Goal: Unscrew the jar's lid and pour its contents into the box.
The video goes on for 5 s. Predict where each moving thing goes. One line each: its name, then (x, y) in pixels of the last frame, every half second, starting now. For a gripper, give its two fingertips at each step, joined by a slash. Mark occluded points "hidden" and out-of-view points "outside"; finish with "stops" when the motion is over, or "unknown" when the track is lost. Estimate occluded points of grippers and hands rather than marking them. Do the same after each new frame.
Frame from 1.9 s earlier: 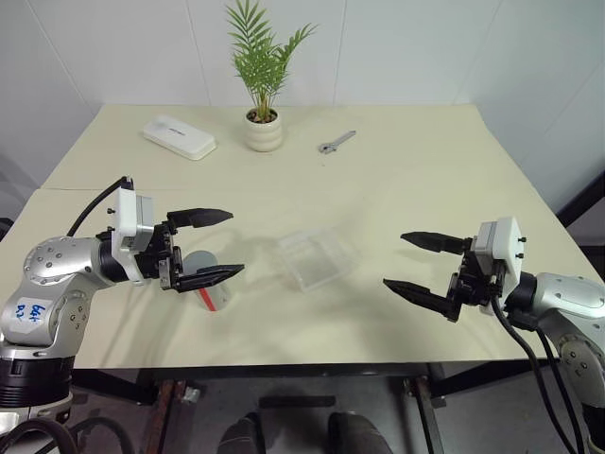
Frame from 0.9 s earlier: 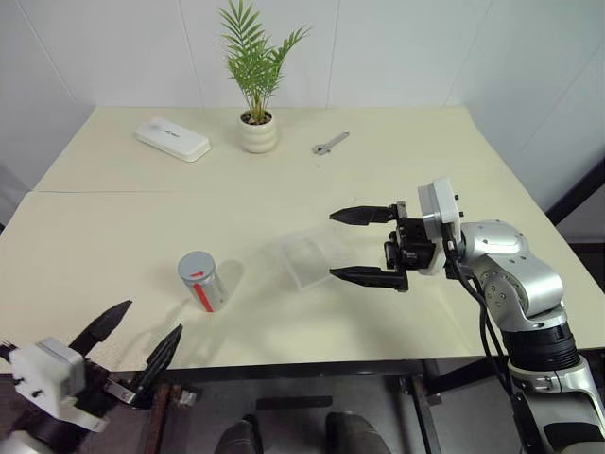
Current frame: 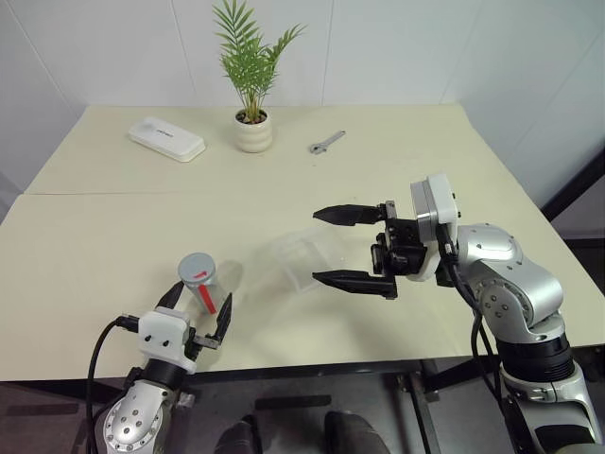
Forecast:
silver jar with red stripe: (204, 285) (205, 284) (205, 282) (193, 284) (226, 268) (248, 263) (254, 262) (257, 268) (263, 272) (252, 264) (254, 258)
gray jar lid with red arrow: (197, 268) (198, 266) (199, 265) (186, 268) (220, 247) (242, 239) (248, 240) (252, 244) (260, 248) (247, 239) (249, 234)
left gripper: (183, 280)/(232, 292) (187, 273)/(235, 282) (188, 266)/(236, 270) (180, 270)/(212, 269) (231, 254)/(249, 268) (259, 248)/(271, 269) (265, 248)/(277, 269) (270, 254)/(280, 276) (278, 259)/(285, 285) (267, 251)/(276, 276) (267, 245)/(278, 270)
right gripper: (313, 215)/(312, 274) (313, 215)/(311, 274) (313, 216)/(312, 275) (315, 218)/(312, 275) (278, 207)/(269, 261) (255, 204)/(240, 255) (243, 212)/(231, 253) (238, 224)/(234, 261) (239, 230)/(248, 272) (241, 201)/(248, 257) (222, 197)/(221, 253)

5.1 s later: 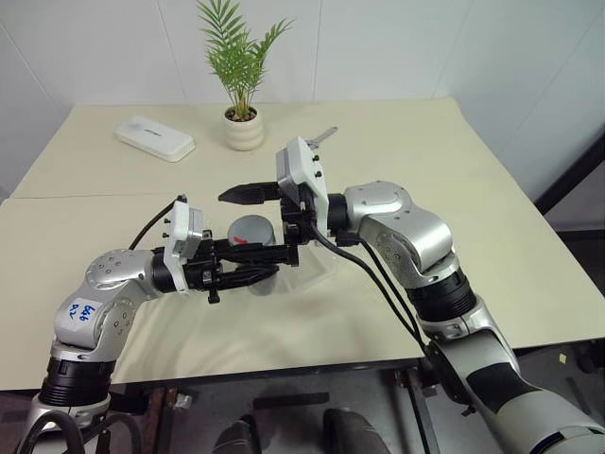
right gripper: (217, 198)/(215, 253) (239, 199)/(239, 252) (249, 196)/(251, 249) (245, 194)/(246, 247) (224, 199)/(221, 251) (237, 195)/(231, 244) (243, 196)/(237, 245) (250, 197)/(244, 246) (233, 199)/(224, 248) (242, 201)/(236, 250) (255, 201)/(251, 249)

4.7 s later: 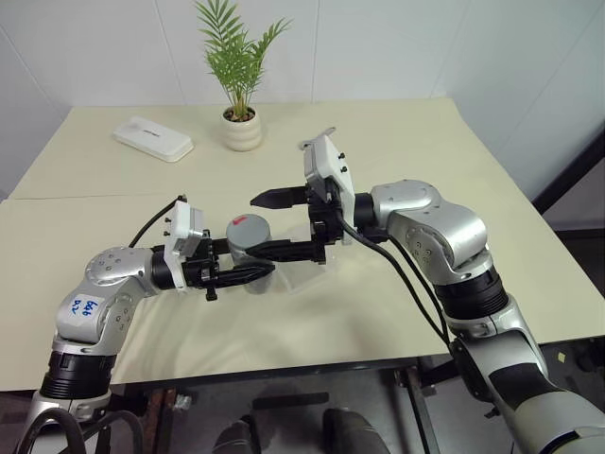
silver jar with red stripe: (252, 256) (250, 258) (249, 259) (248, 260) (244, 261) (239, 262) (242, 255) (246, 238) (243, 204) (268, 185) (297, 188)
gray jar lid with red arrow: (248, 232) (245, 233) (244, 234) (243, 235) (300, 216) (394, 183) (417, 227) (426, 253) hidden hidden hidden
left gripper: (266, 243)/(275, 267) (264, 245)/(273, 269) (263, 246)/(272, 270) (262, 246)/(272, 271) (258, 247)/(268, 271) (251, 248)/(263, 270) (255, 242)/(266, 265) (258, 226)/(269, 248) (254, 193)/(265, 213) (275, 180)/(287, 180) (306, 189)/(318, 182)
right gripper: (250, 202)/(245, 251) (258, 200)/(256, 247) (251, 201)/(249, 249) (237, 206)/(234, 253) (289, 195)/(284, 229) (384, 174)/(376, 185) (418, 216)/(397, 228) (418, 233)/(393, 255) (377, 216)/(362, 257) (381, 228)/(365, 265) (383, 231)/(364, 262)

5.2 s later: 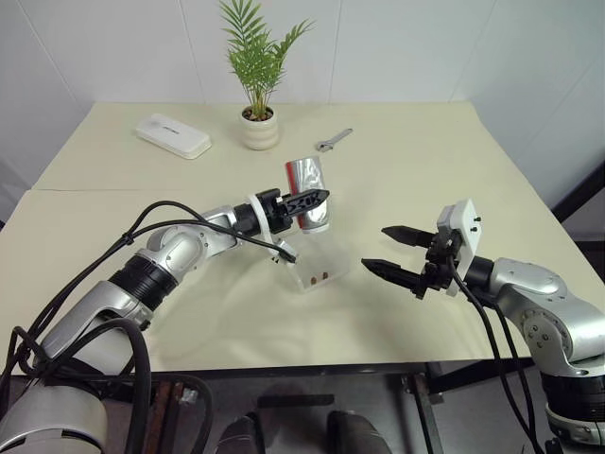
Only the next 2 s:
silver jar with red stripe: (308, 194) (281, 165) (176, 171) (111, 210) (102, 225)
small brown pellet: (313, 281) (303, 268) stops
left gripper: (320, 197)/(330, 193) (287, 164)/(298, 153) (168, 168)/(195, 167) (101, 204)/(129, 203) (86, 218)/(128, 221)
right gripper: (381, 230)/(361, 260) (379, 230)/(359, 260) (374, 229)/(356, 262) (356, 219)/(340, 254) (346, 212)/(333, 250)

